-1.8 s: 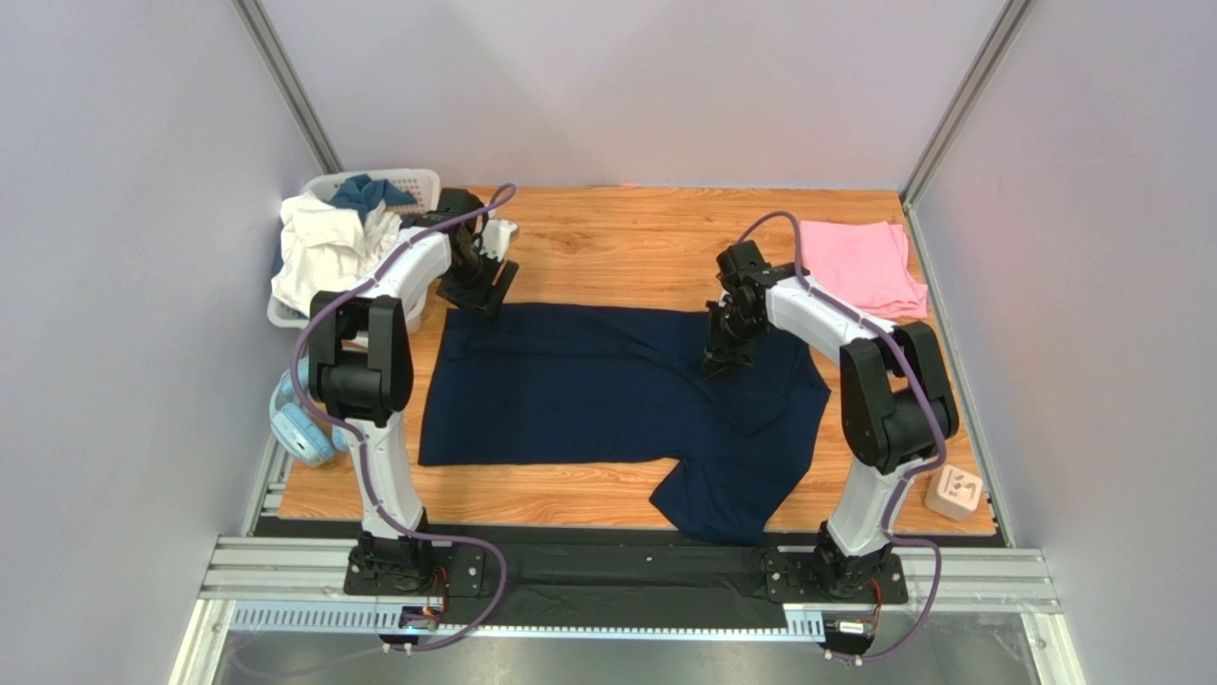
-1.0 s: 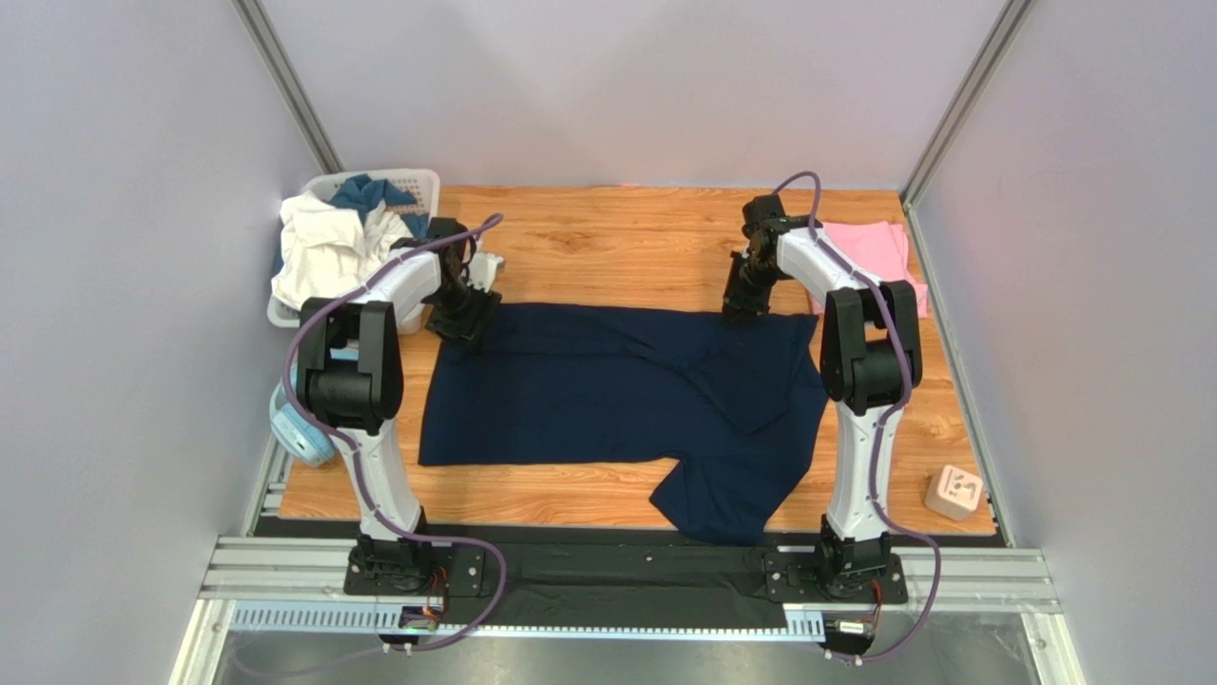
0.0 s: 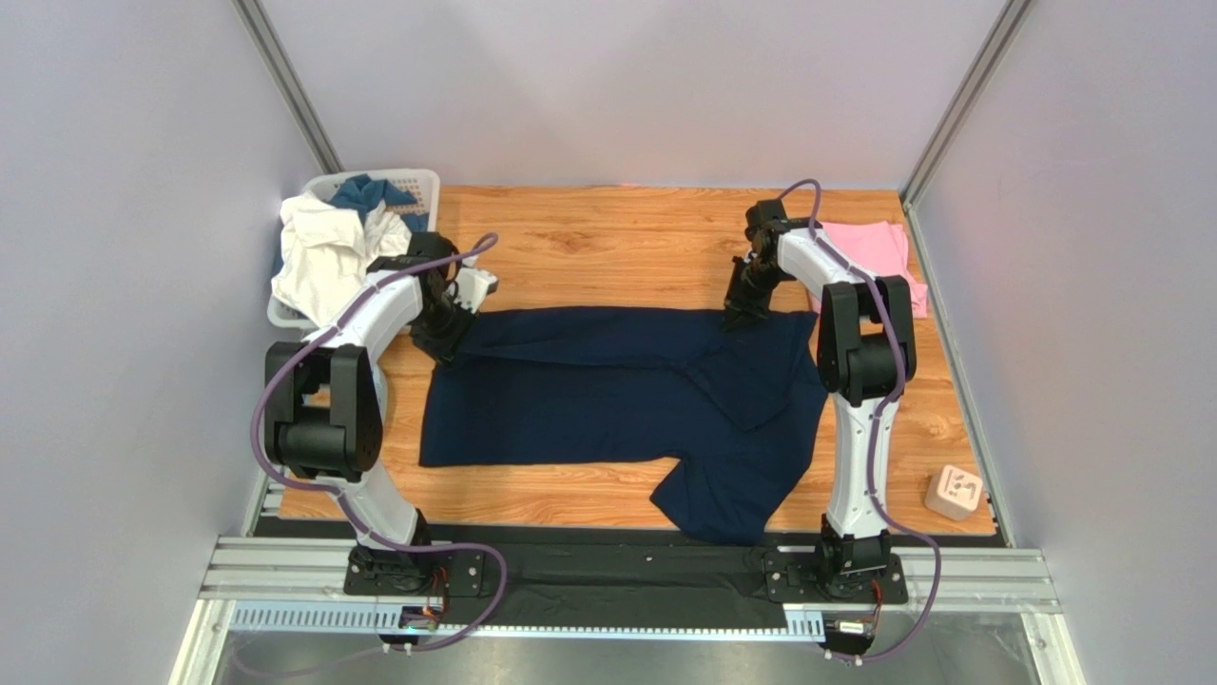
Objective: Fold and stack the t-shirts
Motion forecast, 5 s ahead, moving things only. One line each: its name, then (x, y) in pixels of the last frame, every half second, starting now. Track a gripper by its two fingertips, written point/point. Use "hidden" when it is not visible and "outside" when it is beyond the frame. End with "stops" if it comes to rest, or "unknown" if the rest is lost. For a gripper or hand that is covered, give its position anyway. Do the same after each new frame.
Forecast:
robot's left gripper: (444, 363)/(449, 366) (411, 359)/(451, 385) (462, 318)/(494, 333) (479, 350)/(507, 361) (470, 328)/(498, 332) (499, 340)/(526, 351) (527, 306)/(552, 321) (501, 347)/(525, 365) (469, 311)/(497, 330) (471, 369)/(498, 389) (489, 389)/(514, 407)
robot's right gripper: (725, 328)/(725, 329) (725, 329)/(725, 329) (724, 329)/(724, 329) (724, 329)/(724, 329) (725, 329)/(725, 329) (727, 317)/(727, 317) (694, 344)/(694, 344) (698, 358)/(698, 358) (702, 352)/(706, 353) (713, 349)/(715, 350) (717, 349)/(719, 350)

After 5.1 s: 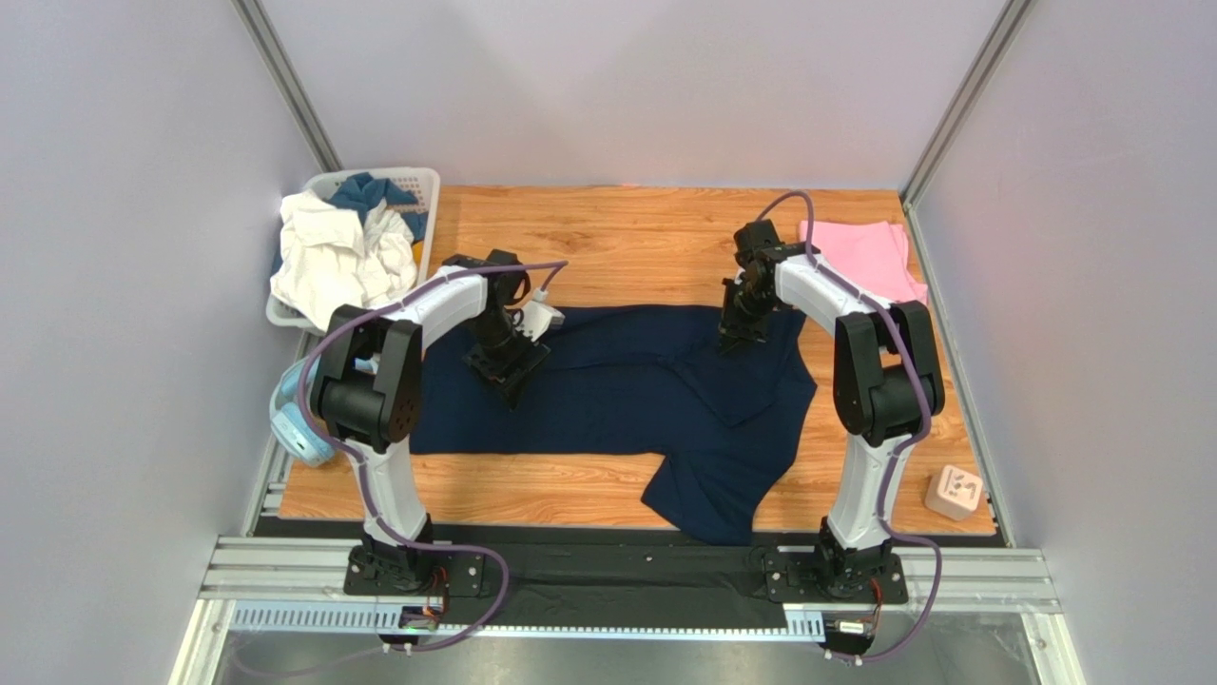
robot's left gripper: (490, 389)/(514, 408) (485, 383)/(503, 398) (476, 347)/(484, 354) (472, 352)/(492, 371) (489, 375)/(509, 394) (497, 388)/(512, 402) (481, 350)/(486, 355) (412, 285)/(417, 291) (424, 276)/(446, 302) (442, 296)/(470, 323) (459, 318)/(474, 332)
robot's right gripper: (720, 351)/(721, 351) (745, 354)/(745, 354) (743, 340)/(743, 340) (742, 342)/(742, 342) (741, 342)/(741, 342) (740, 342)/(740, 342) (739, 342)/(739, 342) (739, 342)/(739, 342) (739, 342)/(739, 342) (739, 343)/(739, 343) (756, 341)/(756, 341)

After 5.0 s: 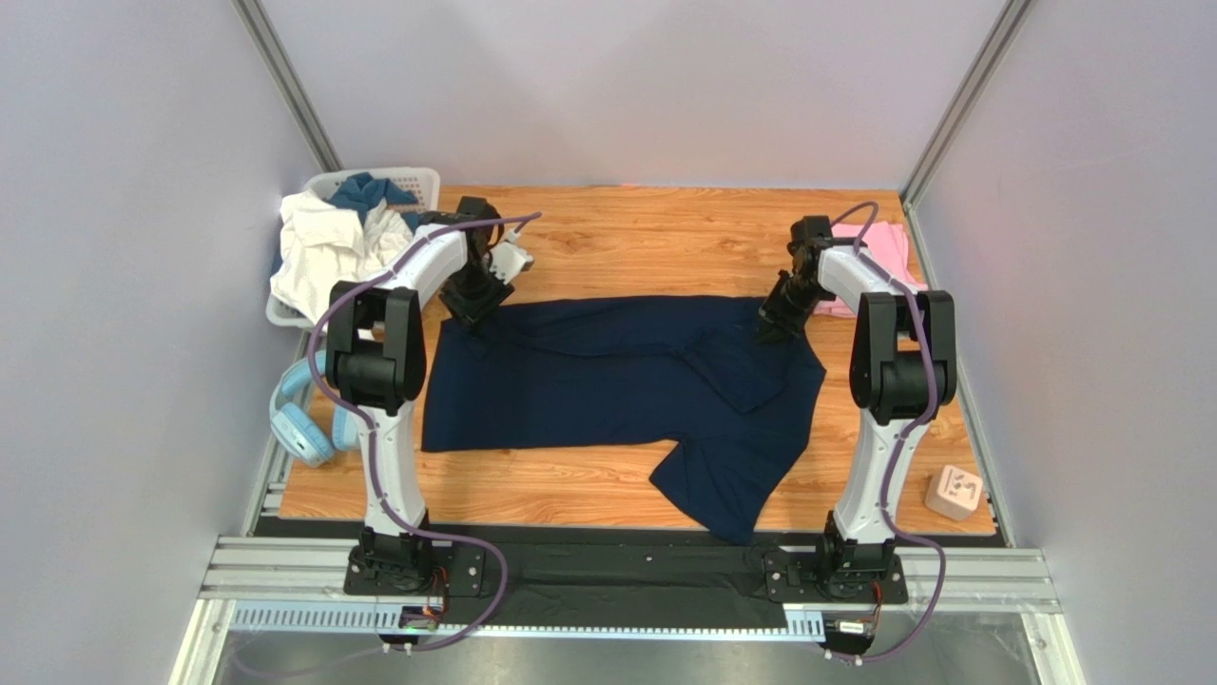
robot's left gripper: (460, 321)/(473, 333) (471, 325)/(471, 325) (478, 314)/(478, 314) (452, 285)/(452, 285) (448, 244)/(448, 244) (448, 242)/(448, 242) (440, 309)/(440, 309) (421, 310)/(446, 351) (461, 261)/(492, 302) (505, 283)/(531, 321) (506, 284)/(533, 322)
robot's right gripper: (758, 340)/(758, 340) (770, 340)/(770, 340) (775, 328)/(775, 328) (751, 343)/(751, 343) (748, 343)/(748, 343) (747, 343)/(747, 343) (764, 343)/(764, 343) (778, 336)/(778, 336) (782, 317)/(782, 317) (744, 337)/(744, 337) (762, 320)/(762, 320)

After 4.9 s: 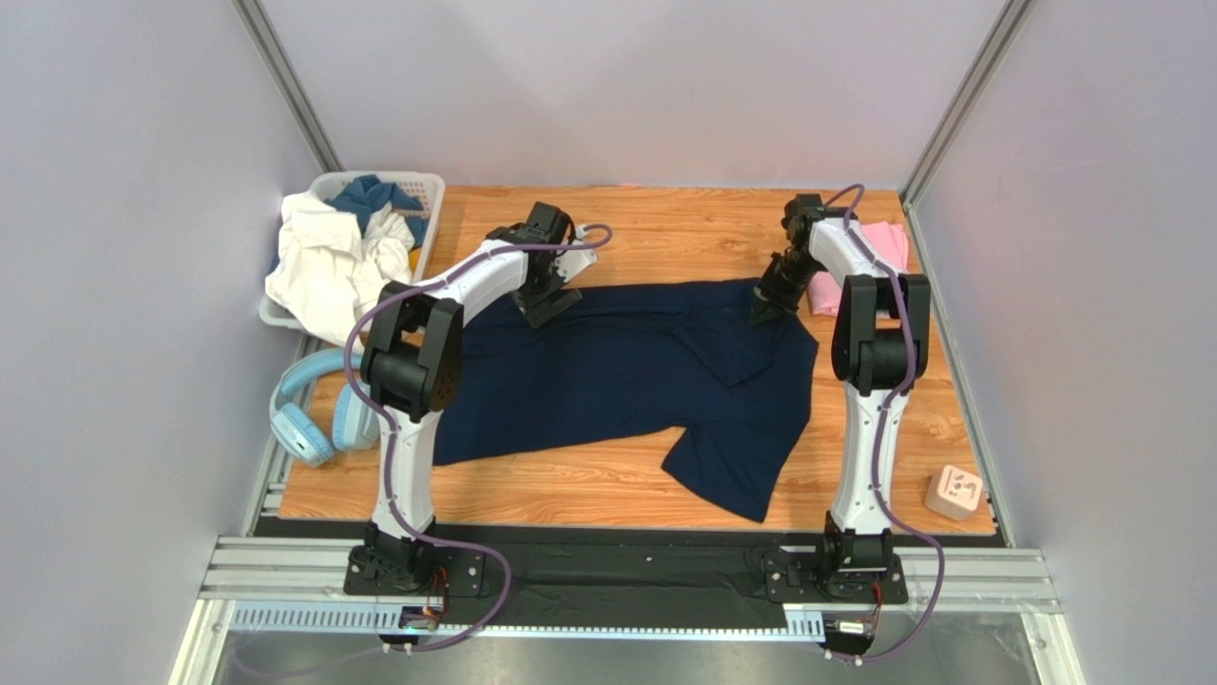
navy t-shirt: (635, 379) (667, 373) stops
robot's left gripper: (506, 284)/(533, 321) (501, 278)/(531, 315) (481, 315)/(513, 350) (490, 357)/(523, 389) (480, 377)/(513, 409) (482, 349)/(516, 382) (492, 295)/(528, 327) (500, 300)/(533, 331) (491, 297)/(525, 327) (480, 306)/(517, 333) (475, 304)/(513, 330)
robot's right gripper: (755, 324)/(755, 324) (780, 323)/(780, 323) (744, 302)/(744, 302) (734, 299)/(740, 302) (723, 290)/(736, 297) (719, 295)/(719, 296) (727, 314)/(727, 314) (716, 326)/(721, 328) (730, 267)/(746, 268) (729, 296)/(743, 297) (727, 331)/(732, 331)

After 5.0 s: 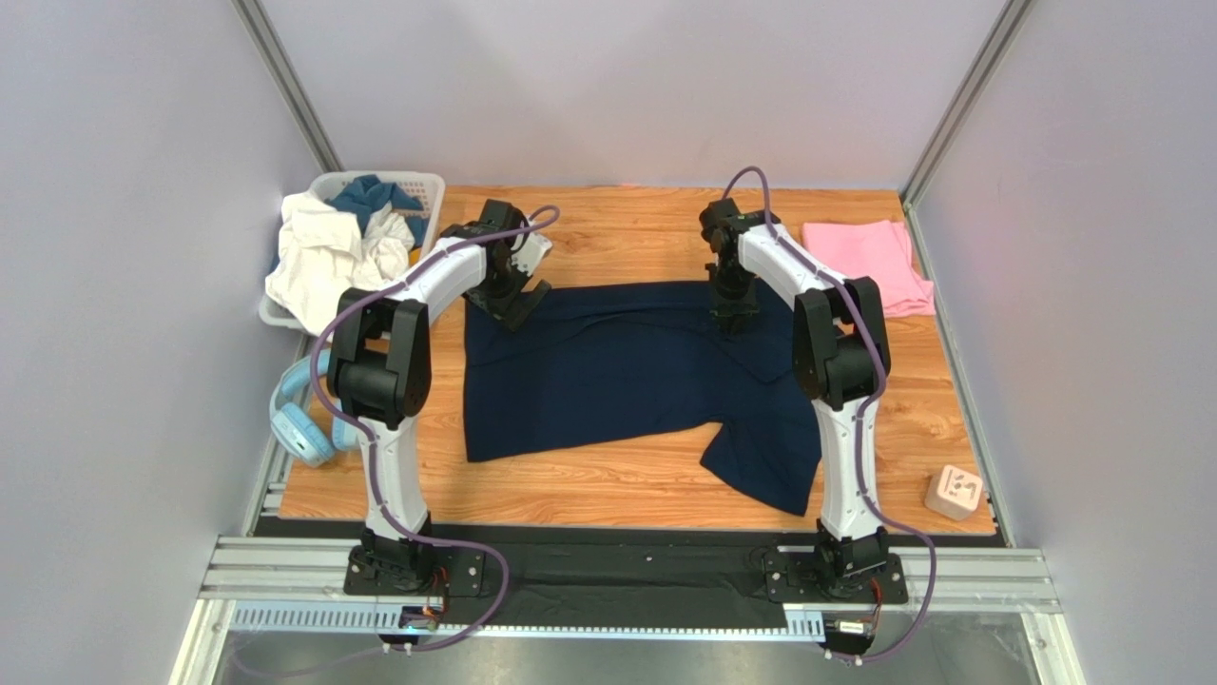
robot's right gripper: (726, 333)/(731, 333) (724, 344)/(729, 344) (727, 343)/(727, 343) (719, 356)/(719, 356) (708, 356)/(727, 355) (716, 346)/(732, 344) (724, 346)/(724, 346) (732, 329)/(732, 329) (718, 391)/(727, 390) (720, 334)/(730, 334) (720, 347)/(733, 346)

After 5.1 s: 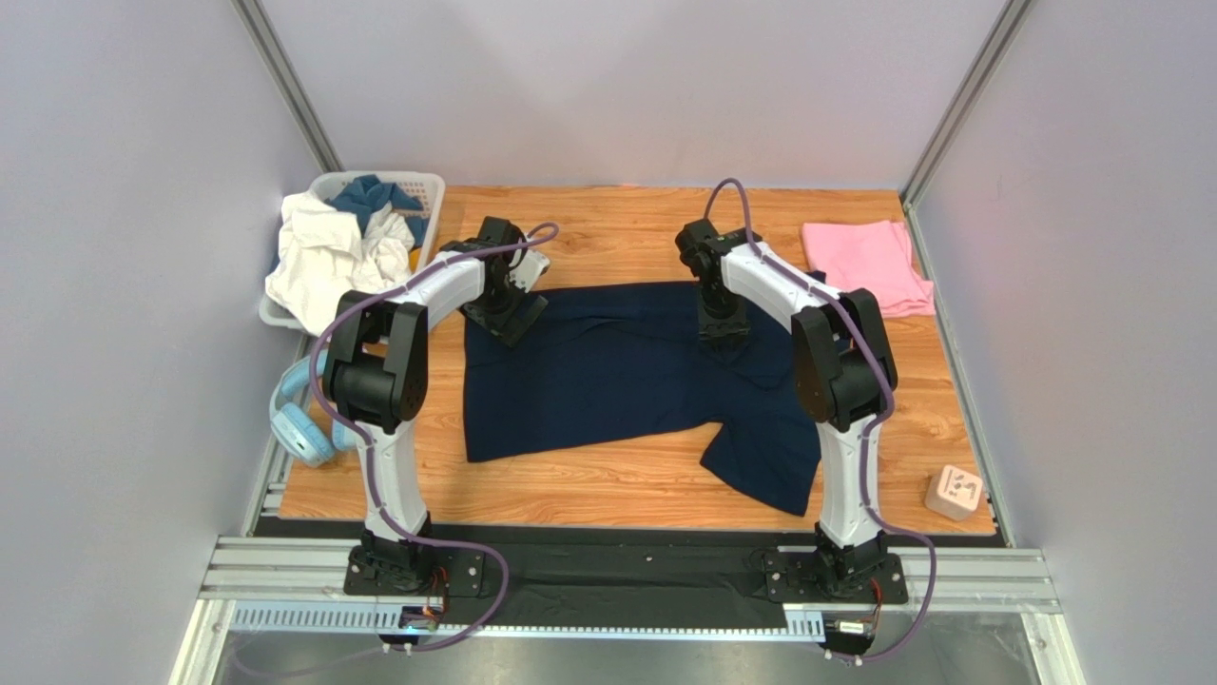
robot's left gripper: (473, 320)/(511, 346) (472, 315)/(509, 341) (472, 315)/(510, 341) (472, 315)/(510, 341) (472, 315)/(510, 342) (479, 308)/(517, 334) (480, 315)/(518, 340) (499, 306)/(537, 326) (497, 322)/(534, 332) (466, 281)/(506, 290) (513, 316)/(551, 331)
robot's right gripper: (718, 349)/(732, 348) (722, 354)/(722, 354) (729, 344)/(729, 344) (721, 391)/(722, 391) (723, 322)/(745, 326) (762, 321)/(776, 325) (776, 314)/(789, 317) (771, 315)/(784, 319) (765, 316)/(777, 320) (757, 315)/(769, 319) (748, 312)/(760, 317)

